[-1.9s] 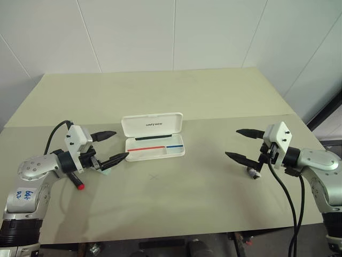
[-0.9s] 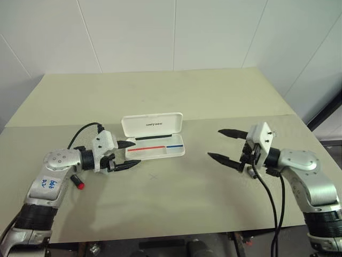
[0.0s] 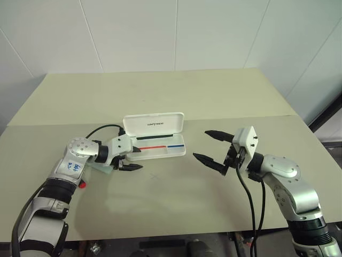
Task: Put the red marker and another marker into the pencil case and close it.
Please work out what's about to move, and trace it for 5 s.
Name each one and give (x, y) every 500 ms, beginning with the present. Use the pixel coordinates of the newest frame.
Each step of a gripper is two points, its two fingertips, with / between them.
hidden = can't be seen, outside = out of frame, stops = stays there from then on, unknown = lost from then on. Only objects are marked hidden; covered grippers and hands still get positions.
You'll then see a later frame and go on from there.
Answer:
white pencil case: (154, 137) (158, 134) (164, 142) (163, 155) (158, 161) stops
left gripper: (141, 151)/(143, 167) (146, 153)/(148, 158) (149, 162)/(151, 167) (147, 176)/(148, 181) (142, 182)/(142, 187) (145, 180)/(145, 202) (148, 172)/(151, 199) (127, 161)/(143, 180) (66, 180)/(96, 182) (54, 183)/(87, 182) (61, 177)/(93, 175)
right gripper: (205, 132)/(193, 154) (205, 130)/(192, 151) (208, 130)/(195, 151) (209, 132)/(197, 153) (209, 133)/(197, 154) (209, 132)/(197, 153) (209, 131)/(197, 152) (199, 132)/(190, 153) (196, 131)/(192, 155) (209, 128)/(206, 155) (213, 128)/(209, 156)

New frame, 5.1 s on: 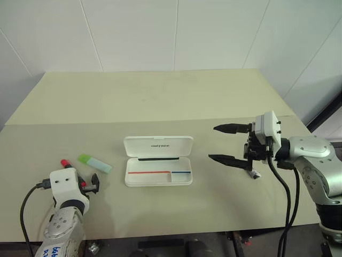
red-capped marker: (74, 173) (66, 169) (51, 158) (99, 103) (156, 144) (159, 164) stops
left gripper: (63, 176)/(95, 173) (64, 177)/(77, 174) (50, 167)/(58, 165) (91, 114)/(101, 117) (142, 146)/(144, 154) (146, 160)/(146, 169) (150, 156)/(150, 169) (153, 150)/(153, 172) (151, 156)/(153, 179) (127, 154)/(134, 180) (96, 146)/(102, 172)
right gripper: (213, 128)/(208, 156) (214, 128)/(208, 154) (215, 126)/(207, 152) (224, 124)/(214, 147) (231, 126)/(219, 148) (237, 128)/(222, 149) (241, 129)/(225, 151) (242, 130)/(226, 151) (237, 128)/(222, 149) (231, 128)/(217, 149) (225, 130)/(213, 150)

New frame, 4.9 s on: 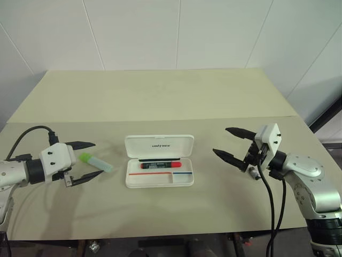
green-capped highlighter: (96, 163) (96, 163) (97, 163) (99, 162) (106, 162) (106, 167) (119, 170) (138, 171) (145, 173) (147, 174) (149, 174)
left gripper: (96, 145)/(104, 171) (97, 153)/(94, 178) (103, 155)/(98, 174) (106, 158)/(103, 169) (114, 158)/(112, 167) (114, 162)/(113, 172) (127, 164)/(126, 175) (146, 164)/(144, 176) (152, 166)/(151, 178) (154, 167)/(153, 178) (156, 168)/(155, 179)
right gripper: (225, 129)/(213, 149) (227, 133)/(213, 152) (229, 132)/(214, 152) (231, 130)/(216, 150) (232, 130)/(216, 149) (228, 139)/(218, 163) (225, 145)/(218, 172) (225, 147)/(216, 173) (225, 147)/(214, 172) (224, 146)/(213, 171) (223, 145)/(211, 169)

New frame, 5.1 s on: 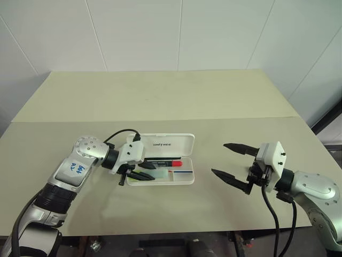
small black and white eraser: hidden hidden hidden (256, 173) (256, 173) (257, 170) (247, 161) (211, 155) (193, 169) (187, 172) (184, 174)
left gripper: (156, 168)/(156, 179) (162, 165)/(160, 185) (161, 160)/(159, 186) (154, 152)/(156, 180) (156, 145)/(160, 172) (154, 141)/(159, 168) (146, 141)/(150, 168) (126, 145)/(131, 170) (123, 153)/(129, 178) (125, 153)/(131, 178) (127, 154)/(133, 179)
right gripper: (223, 145)/(211, 169) (223, 143)/(211, 168) (223, 143)/(210, 165) (252, 151)/(235, 165) (263, 159)/(245, 169) (260, 162)/(248, 168) (247, 156)/(240, 160) (206, 150)/(204, 158) (189, 164)/(186, 172) (182, 165)/(180, 177) (179, 164)/(178, 181)

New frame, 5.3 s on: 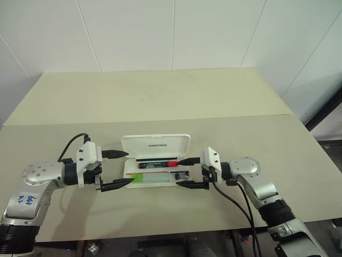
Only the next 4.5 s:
white pencil case: (157, 161) (157, 161) (157, 161) (157, 161) (157, 164) (158, 169) stops
left gripper: (129, 154)/(134, 179) (128, 151)/(134, 176) (121, 141)/(123, 146) (124, 118)/(125, 120) (132, 130)/(133, 132) (134, 149)/(135, 151) (140, 168)/(140, 170) (147, 172)/(147, 174) (139, 152)/(141, 160) (124, 141)/(133, 162)
right gripper: (177, 163)/(176, 183) (190, 145)/(186, 170) (203, 137)/(198, 164) (201, 135)/(196, 161) (202, 136)/(195, 161) (202, 135)/(194, 161) (203, 136)/(194, 160) (204, 137)/(194, 160) (206, 137)/(196, 160) (220, 133)/(208, 154)

